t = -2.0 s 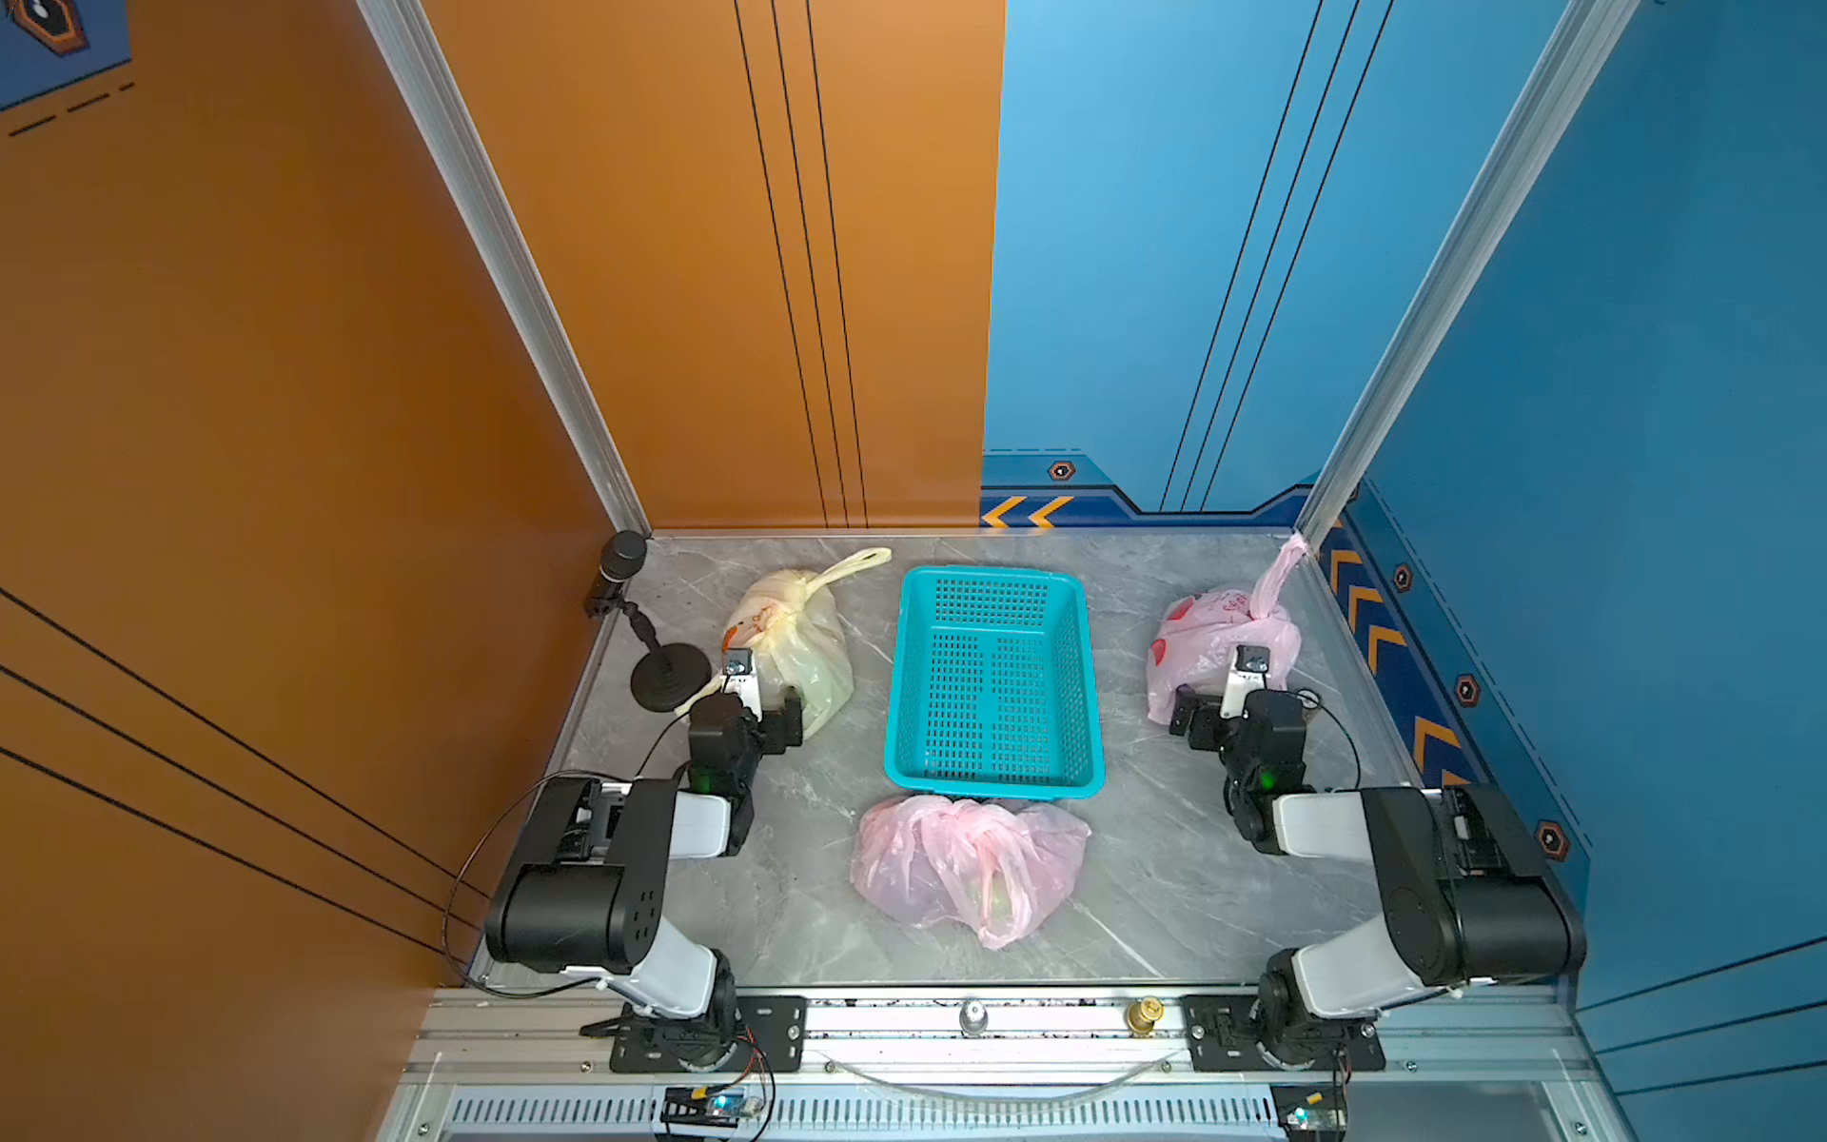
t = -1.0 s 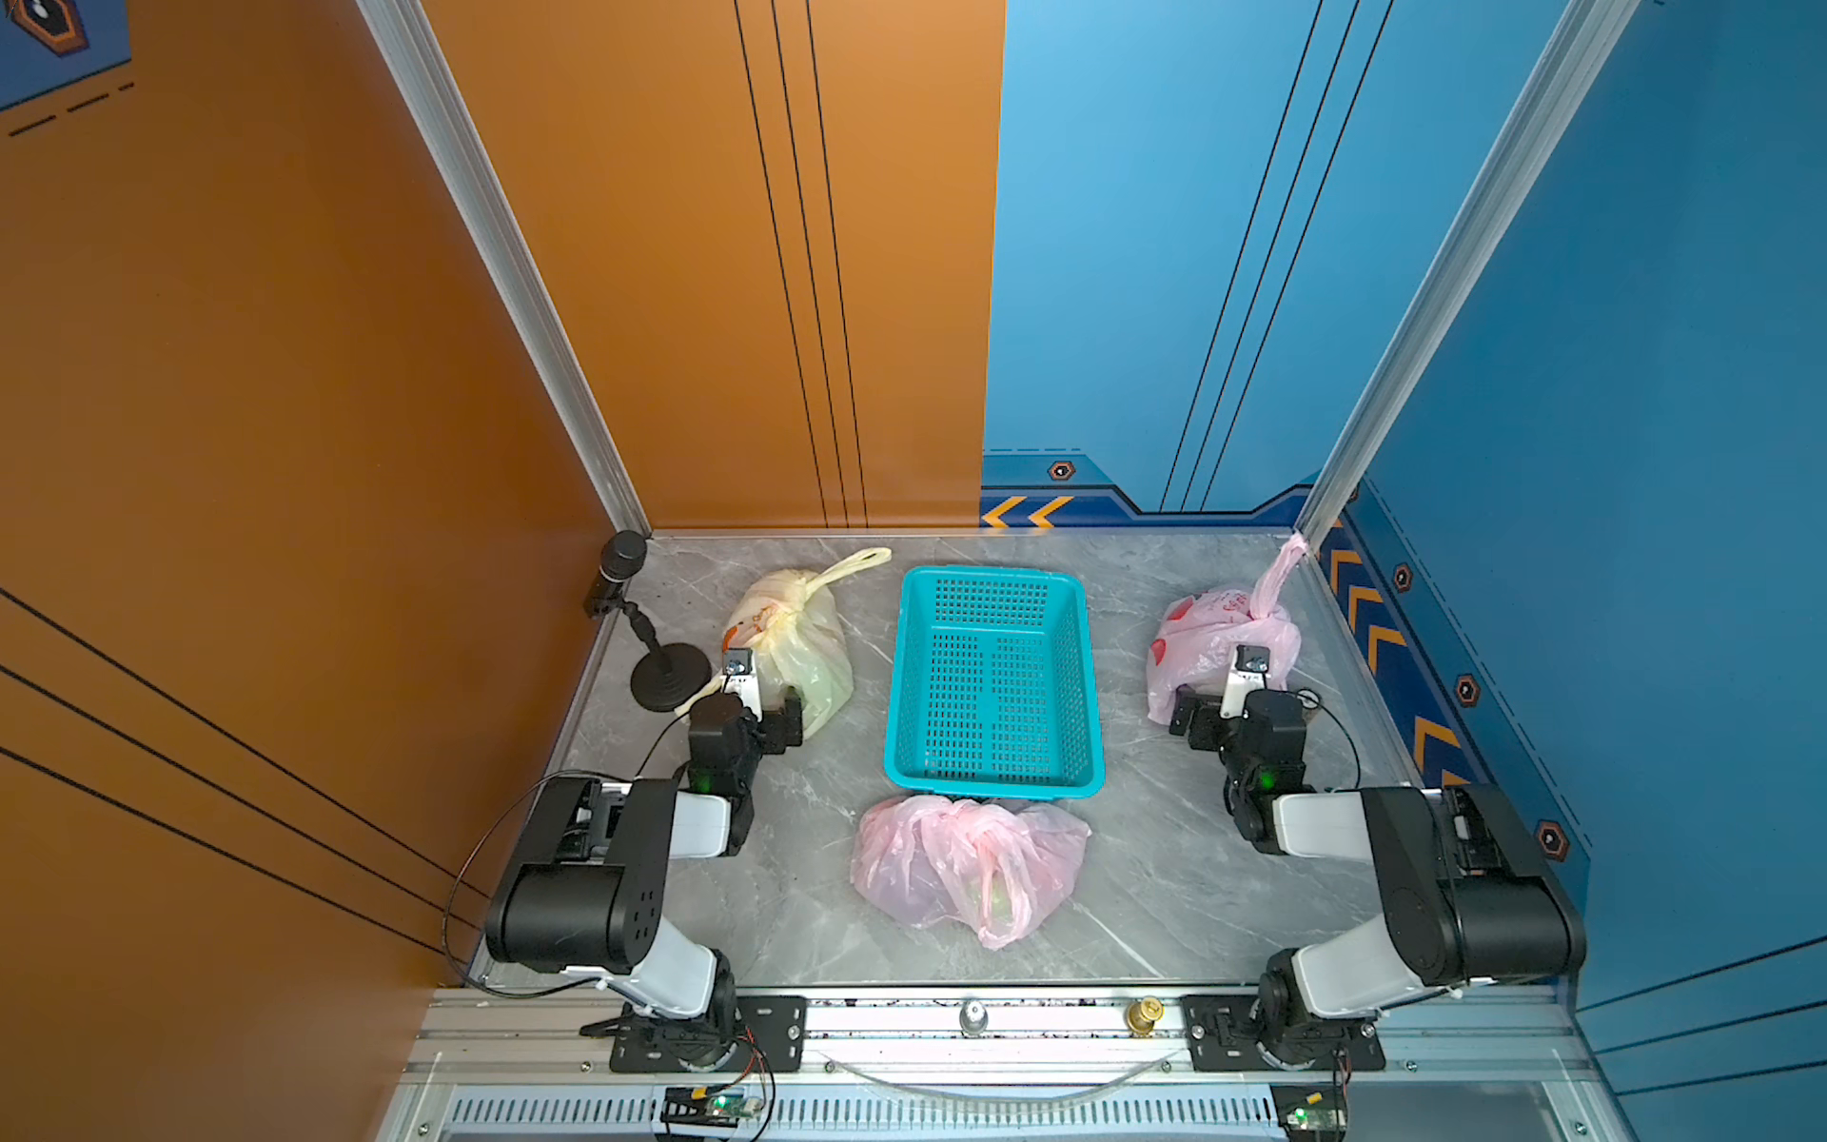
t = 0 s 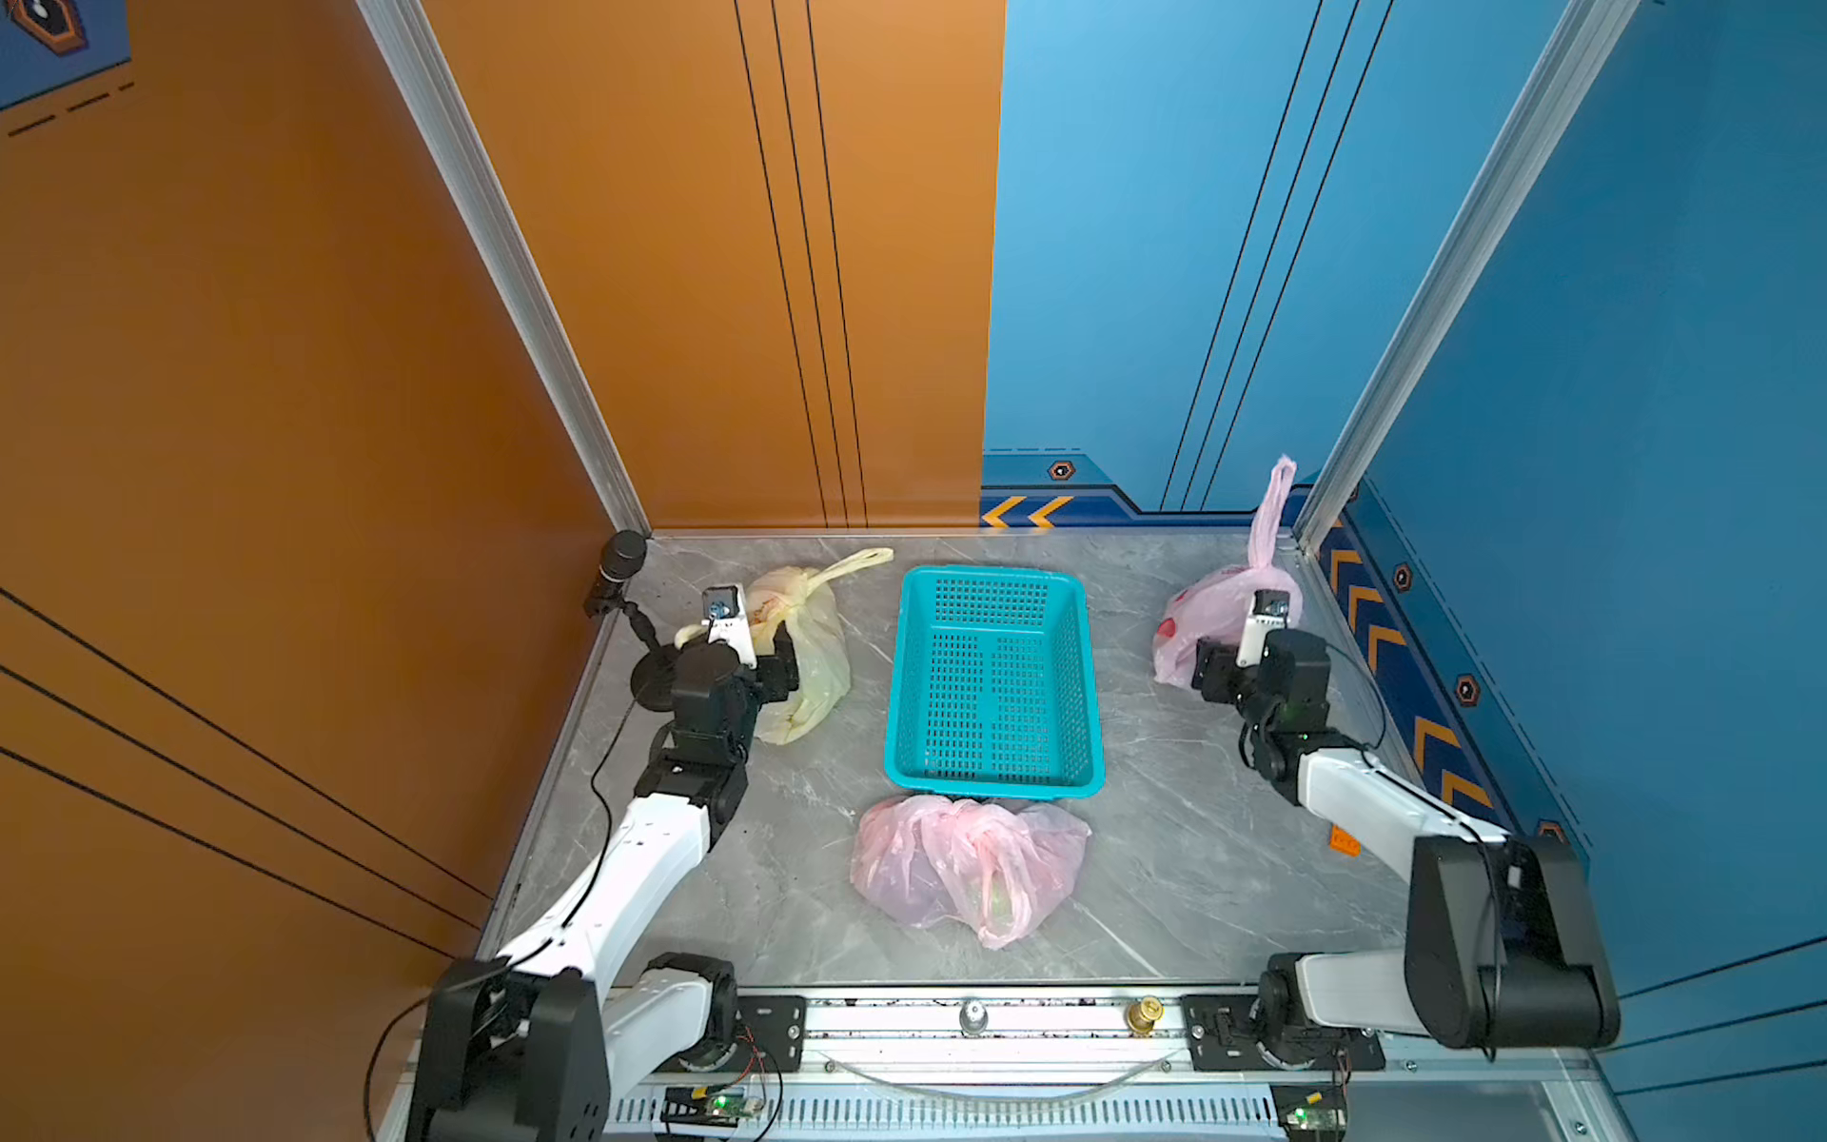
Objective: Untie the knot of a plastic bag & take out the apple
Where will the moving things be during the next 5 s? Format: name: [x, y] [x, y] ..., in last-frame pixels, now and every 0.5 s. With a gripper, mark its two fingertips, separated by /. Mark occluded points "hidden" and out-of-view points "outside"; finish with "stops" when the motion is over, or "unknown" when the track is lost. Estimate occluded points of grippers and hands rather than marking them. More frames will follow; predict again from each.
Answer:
pink plastic bag: [971, 862] [971, 862] [971, 863] [973, 865] [987, 853] [1000, 841] [1012, 833] [1018, 844] [997, 836] [935, 797] [899, 785]
teal plastic basket: [993, 682] [993, 682] [994, 679] [996, 671] [1027, 665] [1057, 659] [1082, 654] [1082, 656] [1080, 660] stops
robot's left gripper: [725, 628]/[785, 625] [781, 682]/[837, 681] [808, 715]/[862, 718] [817, 724]/[871, 728] [873, 757]/[923, 777] [936, 749]/[981, 777] [942, 761]/[989, 786] [963, 791]/[999, 805] [998, 800]/[1001, 801] [906, 729]/[907, 729] [855, 679]/[855, 679]
robot's right gripper: [1200, 641]/[1252, 647] [1108, 690]/[1155, 691] [1072, 713]/[1101, 714] [1088, 680]/[1096, 680] [1169, 662]/[1177, 663] [1152, 671]/[1183, 671] [1027, 735]/[1052, 722] [1010, 803]/[1027, 793] [1009, 821]/[1010, 820] [944, 774]/[945, 774] [942, 820]/[943, 819]

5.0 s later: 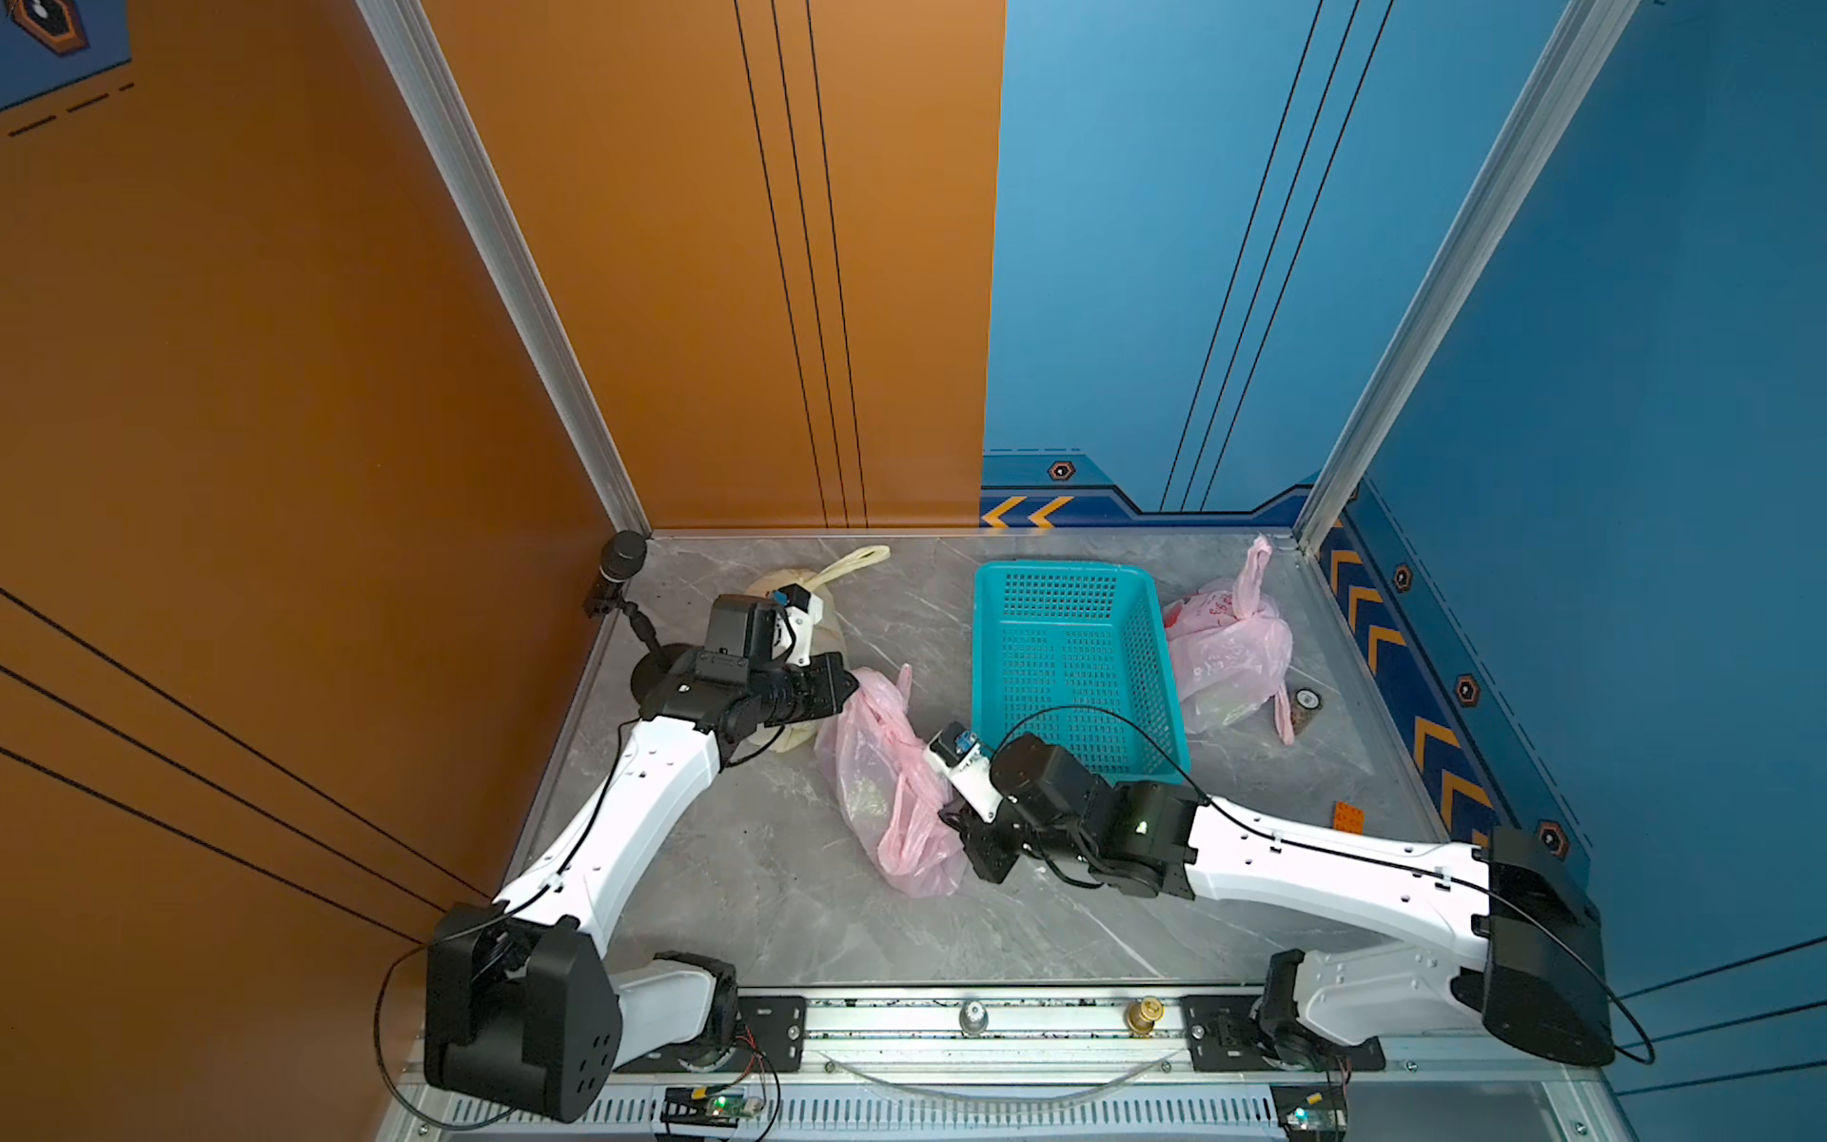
pink plastic bag: [899, 785] [920, 767] [931, 777] [922, 779] [922, 782] [925, 777] [914, 734] stops
robot's left gripper: [855, 679]/[855, 679] [884, 620]/[884, 620] [883, 654]/[911, 659] [861, 713]/[893, 720] [880, 746]/[917, 750] [924, 740]/[924, 740] [872, 762]/[872, 762] [842, 798]/[842, 798] [835, 789]/[853, 790] [788, 721]/[842, 722] [840, 705]/[890, 703]
robot's right gripper: [942, 820]/[943, 819] [951, 876]/[965, 853] [960, 684]/[996, 673] [919, 721]/[950, 711] [909, 716]/[923, 711] [912, 707]/[913, 706] [940, 589]/[941, 590] [937, 590]/[942, 595] [992, 559]/[1004, 567] [973, 744]/[996, 736] [909, 737]/[939, 732]

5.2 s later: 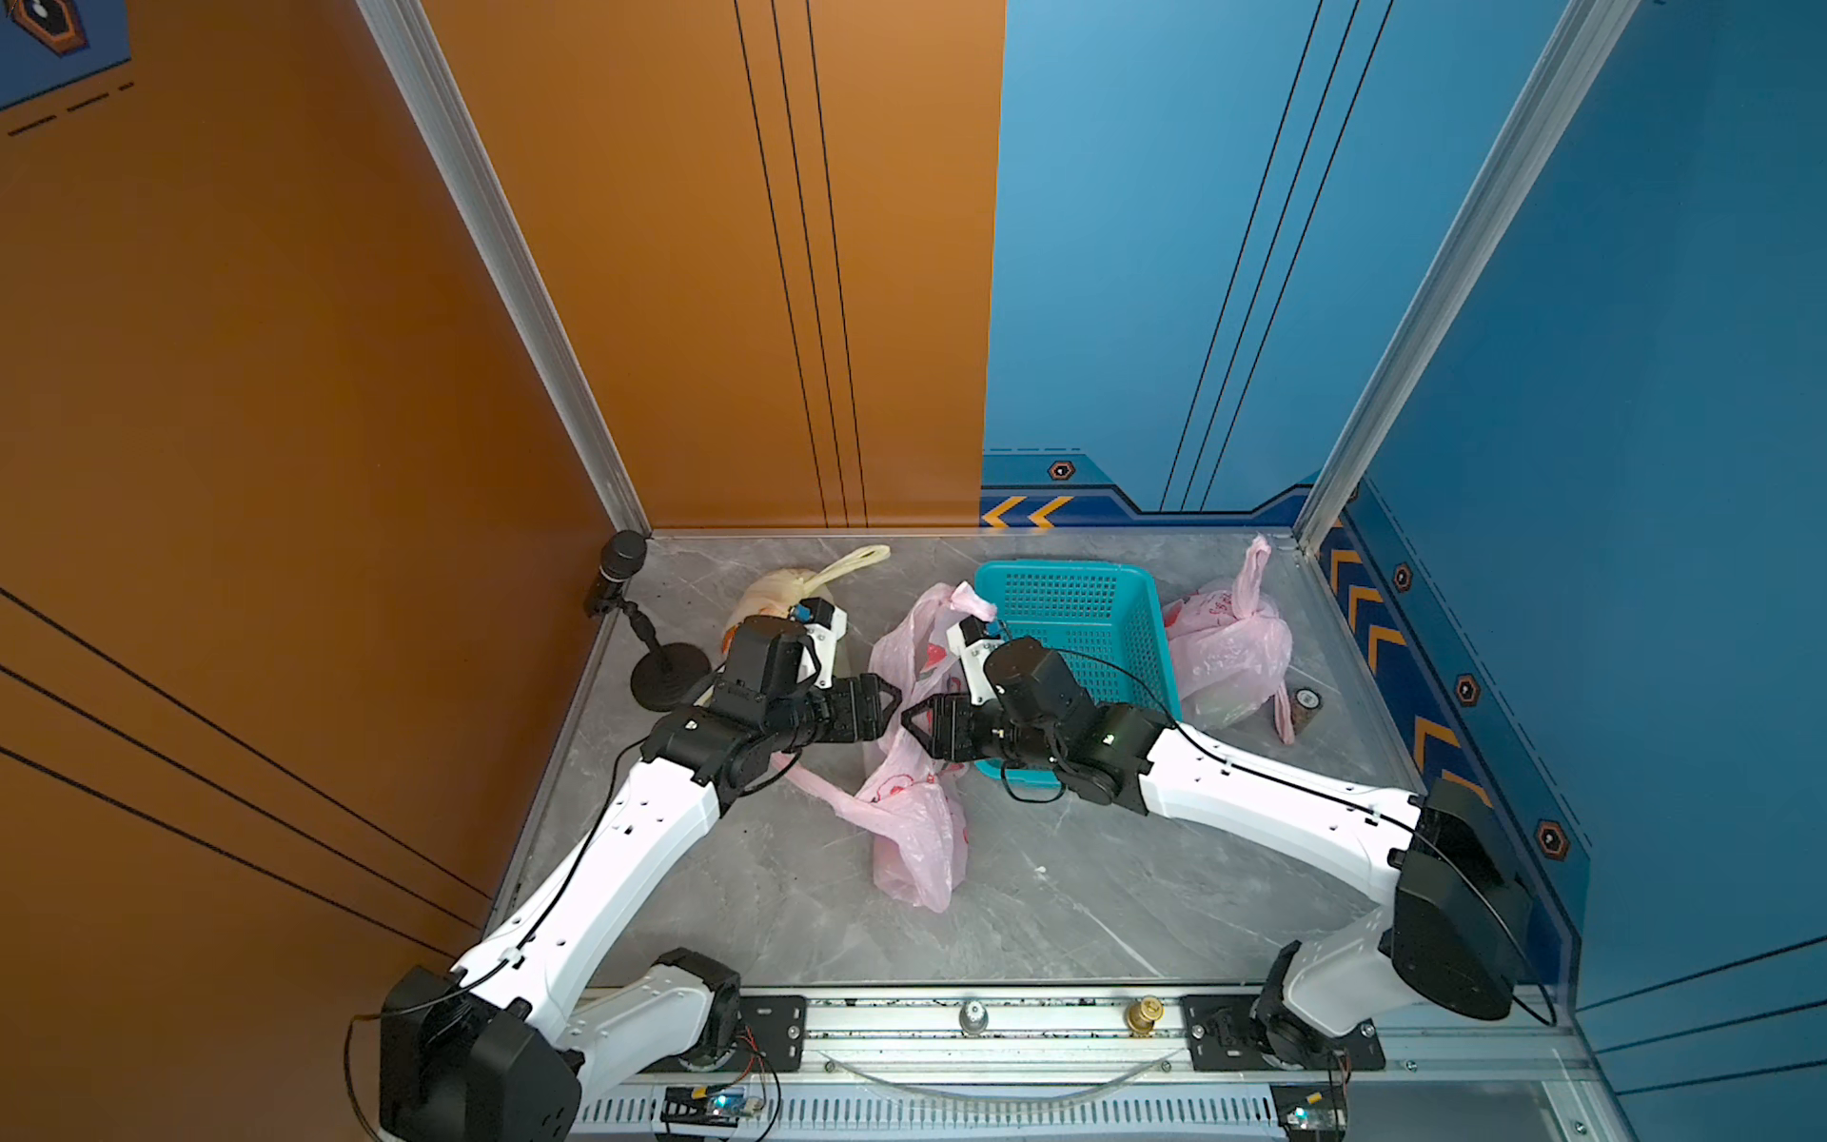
pink plastic bag: [913, 745] [917, 745] [917, 726] [905, 717] [889, 718] [878, 719] [873, 719] [876, 736] [876, 752] stops
robot's left gripper: [852, 698]/[900, 697] [902, 714]/[915, 712] [868, 650]/[868, 650] [786, 639]/[786, 639] [846, 646]/[846, 646] [851, 619]/[884, 623] [794, 604]/[847, 608] [825, 687]/[875, 690] [804, 758]/[856, 759] [801, 773]/[813, 771] [784, 760]/[792, 756]
robot's right gripper: [904, 717]/[935, 715] [921, 700]/[924, 700] [983, 699]/[984, 699] [1059, 716]/[1060, 715] [1004, 747]/[1008, 744] [984, 760]/[1003, 735] [886, 729]/[908, 699] [907, 685]/[926, 661] [832, 719]/[853, 703] [892, 709]/[916, 698] [911, 831]/[927, 809]

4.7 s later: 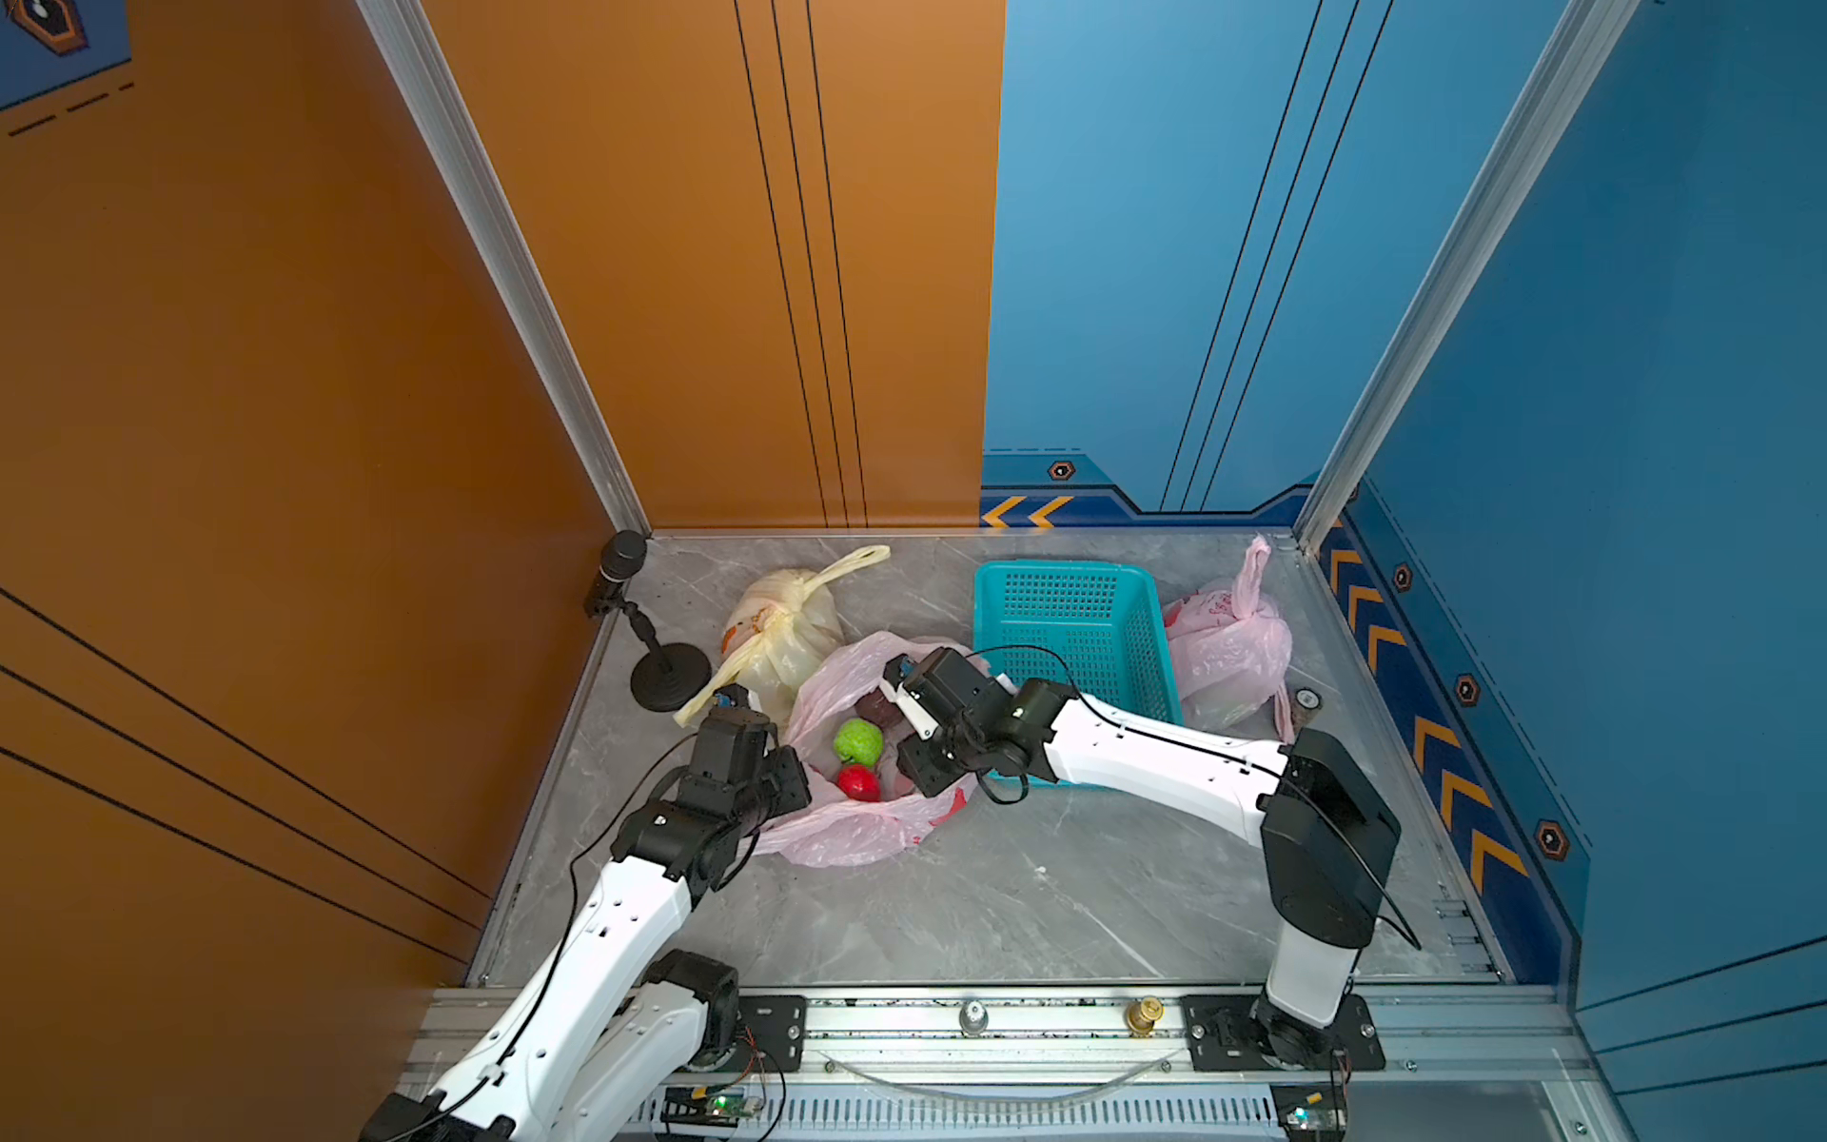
pink plastic bag: [868, 757] [863, 759] [874, 763] [886, 765] [897, 759] [899, 756] [899, 754] [905, 742] [911, 751] [900, 757] [894, 759]
robot's left gripper: [787, 769]/[796, 766] [781, 749]/[789, 746] [788, 756]/[796, 753] [813, 765]/[821, 762] [828, 769]/[836, 766] [831, 769]/[839, 767] [833, 767]/[840, 765] [847, 749]/[859, 748] [842, 789]/[843, 789] [827, 797]/[827, 797] [828, 798]/[828, 798]
robot's right gripper: [900, 770]/[921, 755] [938, 829]/[952, 804] [918, 803]/[933, 783] [889, 738]/[916, 719] [903, 699]/[940, 681] [905, 691]/[945, 674] [909, 686]/[931, 677] [894, 692]/[919, 678] [869, 786]/[902, 764] [849, 753]/[888, 732] [830, 745]/[875, 725]

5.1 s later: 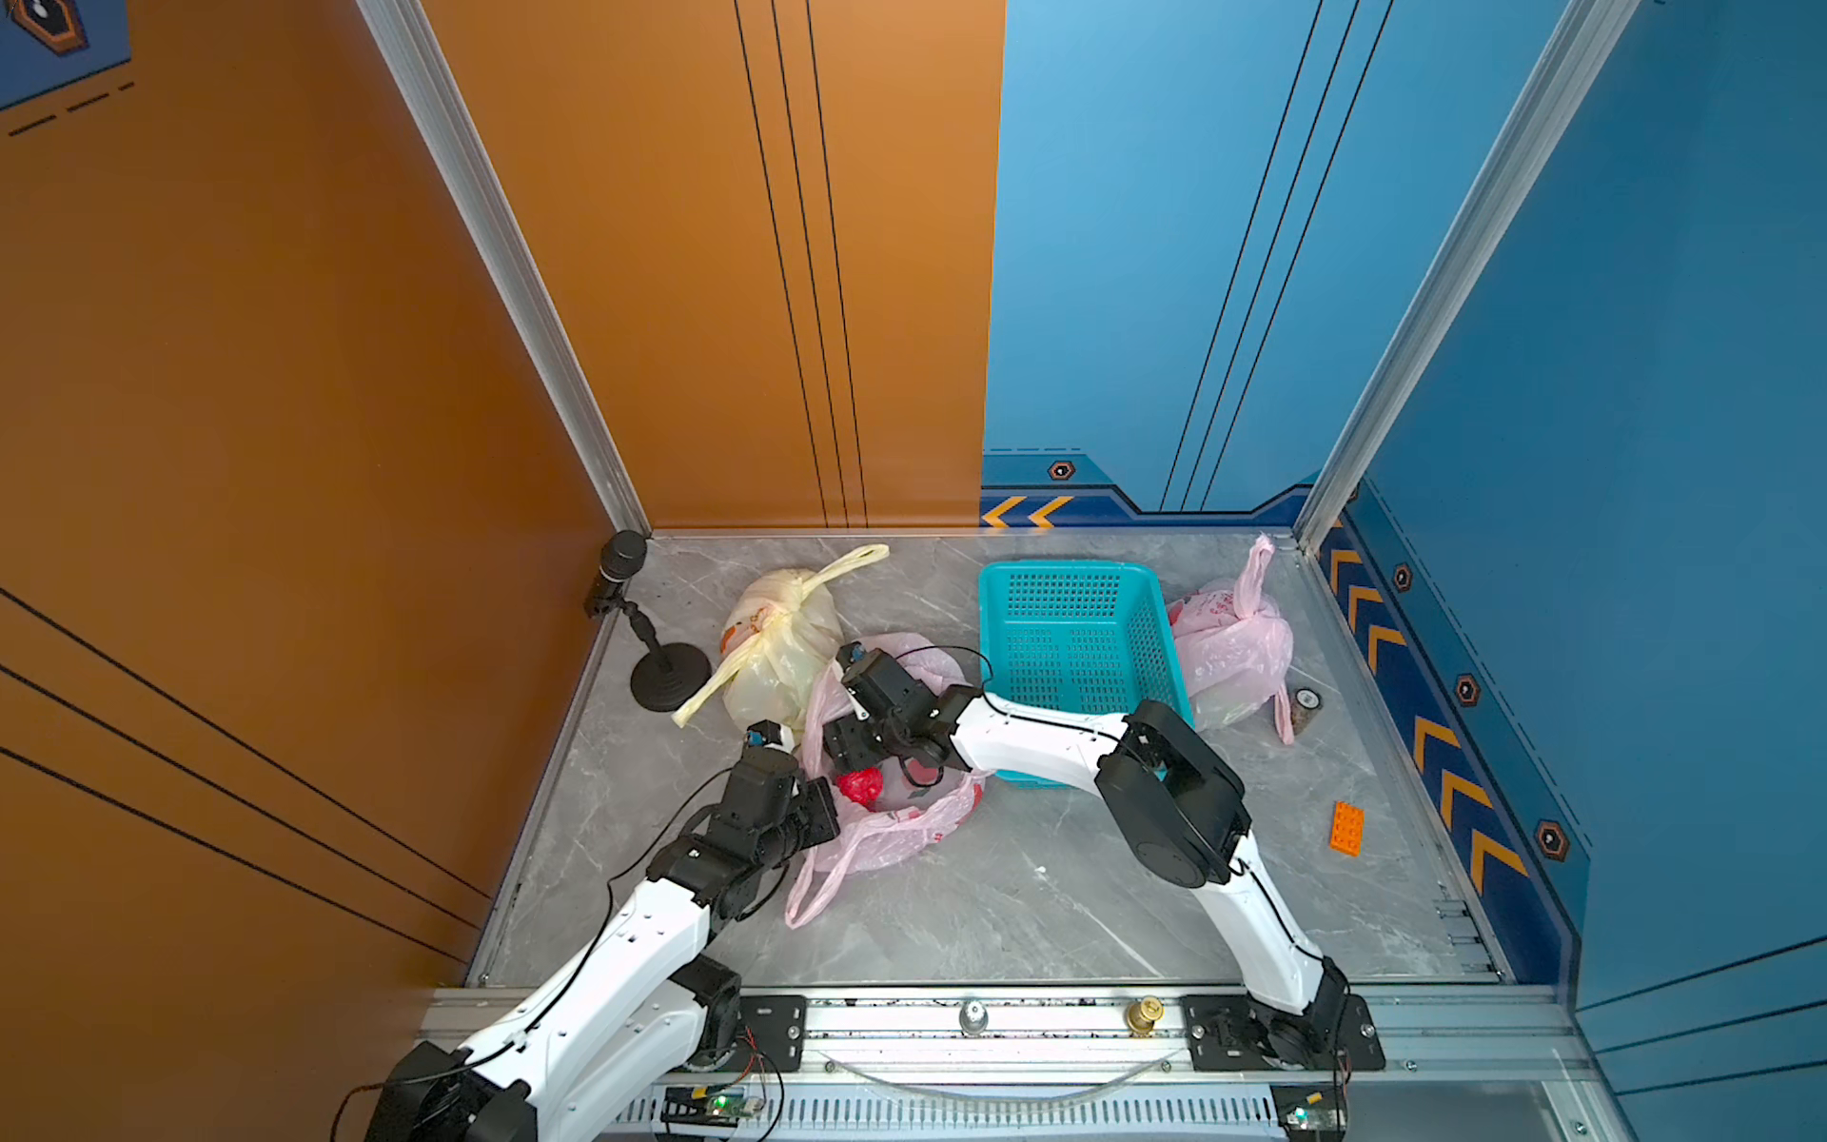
green apple: hidden hidden [891, 714] [962, 705] [1044, 696] [1088, 691] hidden hidden hidden hidden hidden
dark reddish-brown fruit: hidden hidden hidden hidden hidden [891, 704] [904, 725] [907, 741] stops
robot's left gripper: [830, 797]/[830, 797] [832, 792]/[832, 792] [831, 775]/[832, 775] [837, 769]/[851, 767] [812, 752]/[861, 752] [802, 688]/[857, 691] [880, 664]/[880, 664] [890, 694]/[890, 694] [852, 718]/[852, 718] stops
robot's right gripper: [826, 743]/[871, 724] [849, 734]/[871, 726] [876, 718]/[892, 709] [1019, 595]/[1043, 593] [1070, 675]/[1097, 673] [1062, 668]/[1109, 663] [982, 681]/[1019, 665] [889, 747]/[921, 727] [895, 775]/[933, 753] [875, 754]/[921, 728] [892, 756]/[923, 739]

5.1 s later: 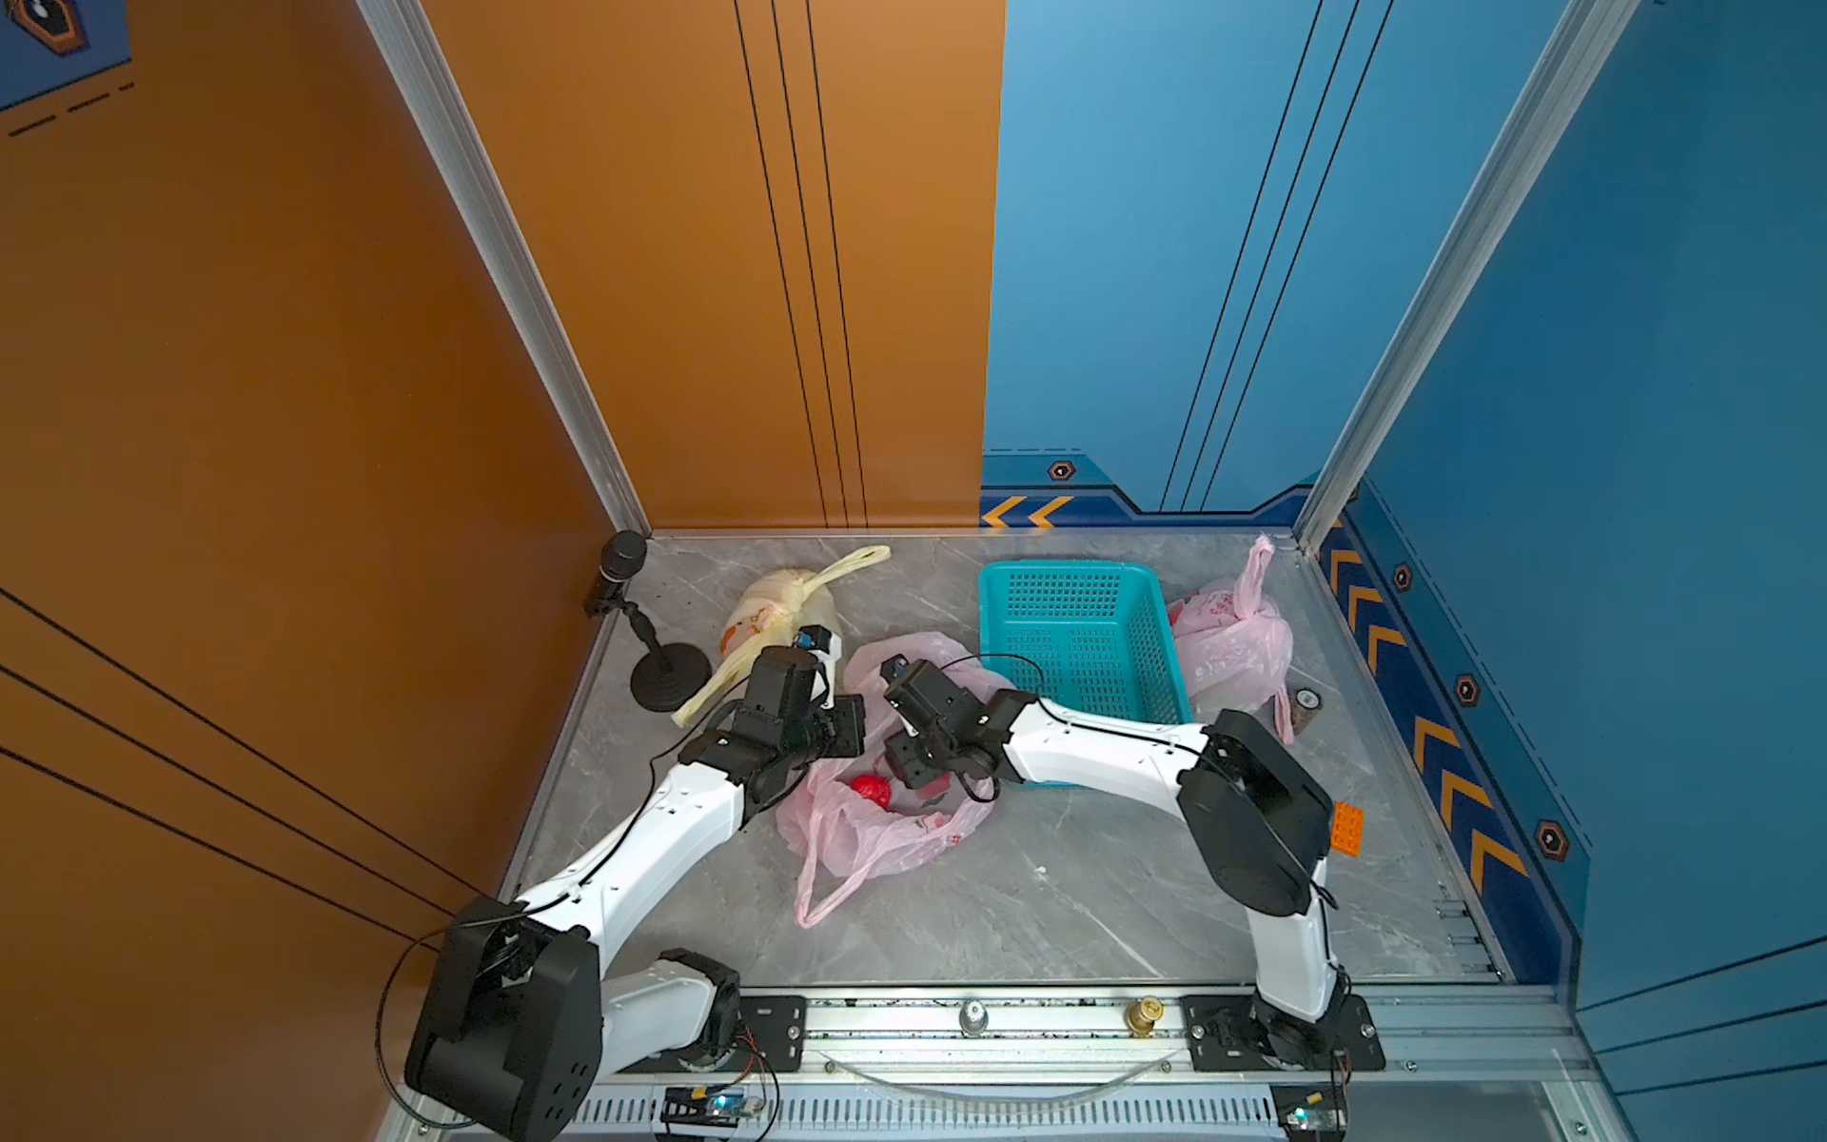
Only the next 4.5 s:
dark reddish-brown fruit: [908, 751] [951, 631] [1021, 658] [1091, 685] [1091, 685] [1091, 685] [1091, 685] [1091, 685] hidden hidden
robot's left gripper: [863, 712]/[863, 712] [867, 702]/[867, 702] [843, 702]/[877, 706] [879, 724]/[915, 735] [898, 730]/[939, 741] [912, 703]/[953, 710] [931, 695]/[952, 700] [918, 692]/[932, 696] [839, 710]/[878, 715] [811, 785]/[852, 783]
robot's right gripper: [894, 756]/[925, 738] [943, 636]/[971, 625] [1079, 643]/[1115, 645] [1067, 663]/[1120, 663] [1023, 639]/[1063, 638] [983, 682]/[1011, 680] [974, 688]/[998, 686] [977, 687]/[999, 686] [985, 659]/[1010, 651] [885, 741]/[909, 720]

